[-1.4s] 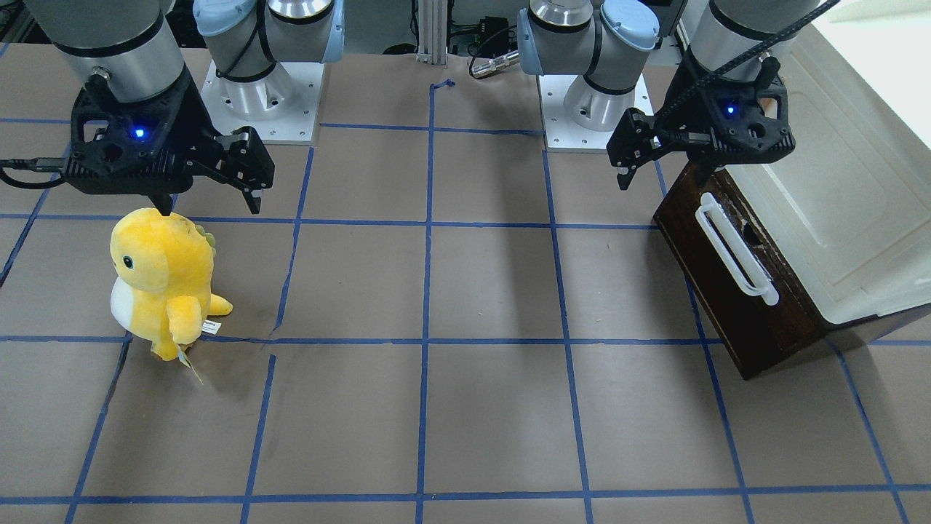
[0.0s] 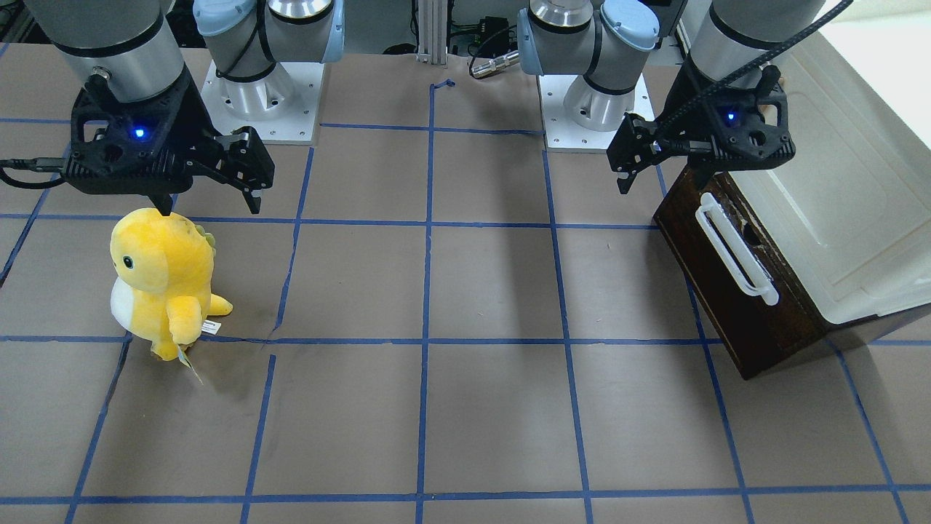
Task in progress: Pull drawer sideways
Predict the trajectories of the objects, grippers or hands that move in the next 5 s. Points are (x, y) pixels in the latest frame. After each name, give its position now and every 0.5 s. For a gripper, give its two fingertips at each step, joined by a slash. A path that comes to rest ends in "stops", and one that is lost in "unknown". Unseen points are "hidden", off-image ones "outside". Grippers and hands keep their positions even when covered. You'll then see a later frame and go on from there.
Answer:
robot's left gripper: (692, 186)/(624, 191) (687, 188)/(621, 196) (697, 191)/(629, 202) (693, 217)/(630, 234) (685, 244)/(627, 269) (705, 255)/(651, 283) (716, 260)/(667, 289) (741, 263)/(698, 291) (748, 266)/(713, 289) stops

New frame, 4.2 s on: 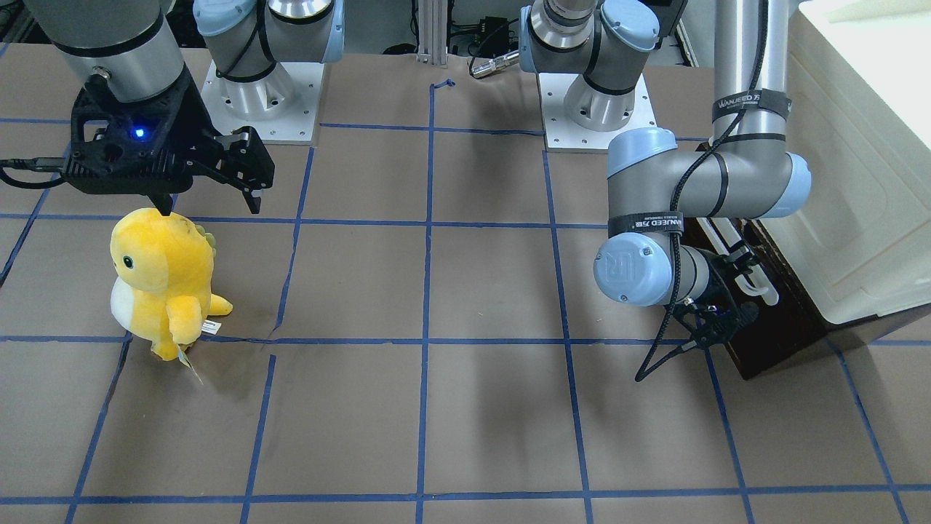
robot's left gripper: (746, 267)/(712, 289) (742, 265)/(712, 286) (741, 262)/(711, 283) (737, 256)/(706, 278) (733, 252)/(703, 273) (732, 247)/(703, 268) (731, 247)/(706, 265) (739, 245)/(715, 264) (739, 248)/(718, 265) (733, 251)/(718, 262) (731, 250)/(723, 257)

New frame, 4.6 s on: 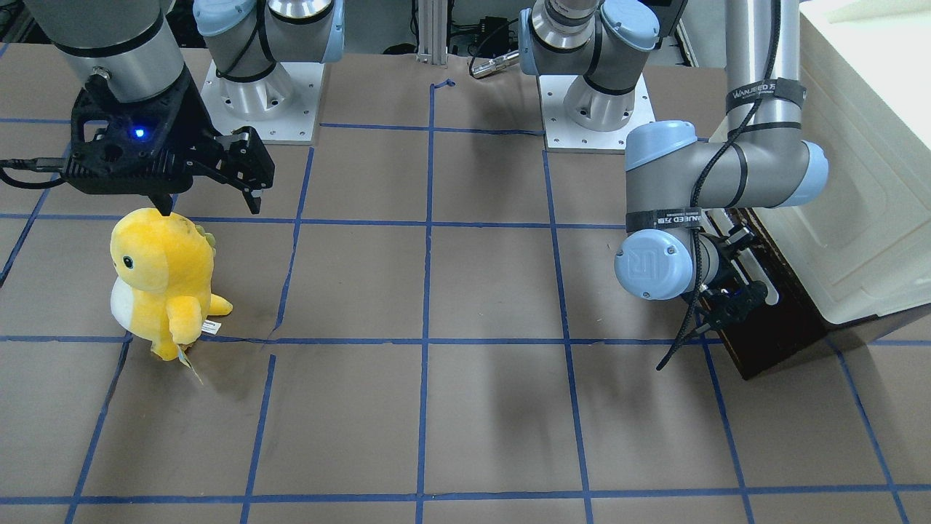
brown drawer with white handle: (816, 245) (817, 243) (817, 242) (814, 244) (807, 247) (797, 249) (788, 252) (783, 253) stops
robot's left gripper: (733, 251)/(719, 262) (732, 250)/(723, 256) (733, 248)/(725, 255) (727, 250)/(718, 257) (722, 255)/(714, 262) (713, 258)/(705, 265) (705, 260)/(696, 267) (694, 264)/(686, 271) stops

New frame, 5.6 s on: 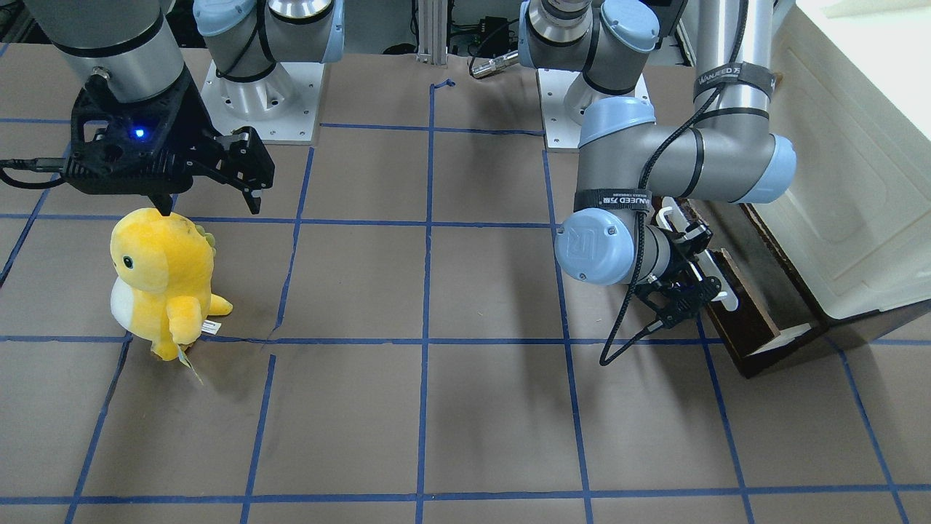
brown drawer with white handle: (778, 249) (776, 247) (775, 247) (774, 249) (774, 250) (771, 251) (768, 252) (760, 256) (751, 259) (742, 262) (735, 264)
robot's left gripper: (692, 256)/(684, 263) (691, 253)/(682, 260) (690, 250)/(681, 257) (691, 255)/(682, 261) (691, 255)/(682, 262) (687, 256)/(678, 262) (685, 259)/(676, 266) (677, 264)/(669, 271) (666, 268)/(658, 275) (656, 272)/(648, 279) (650, 273)/(641, 280)

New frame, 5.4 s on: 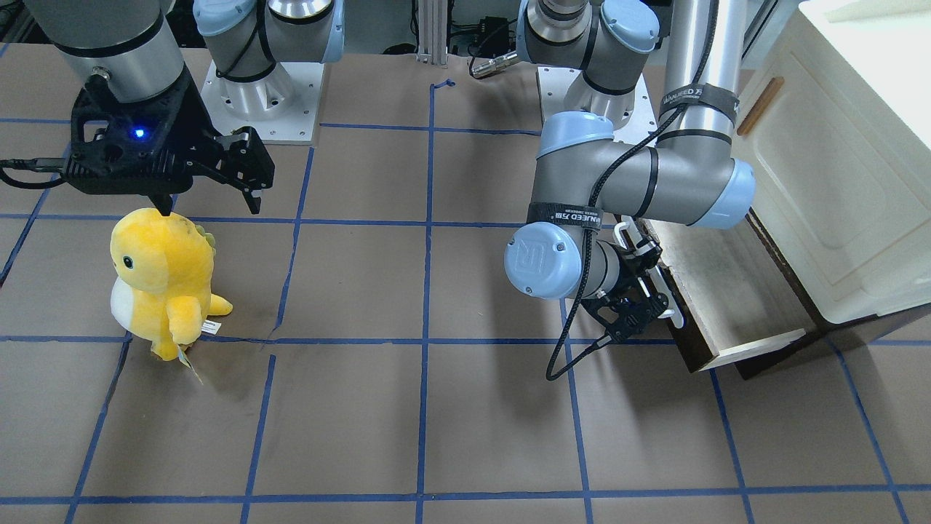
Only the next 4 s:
robot's left gripper: (644, 271)/(632, 280) (640, 257)/(600, 287) (624, 258)/(565, 282) (636, 243)/(568, 256) (689, 226)/(621, 236) (701, 222)/(633, 228) (693, 210)/(625, 214) (687, 209)/(618, 211) (679, 208)/(610, 209)

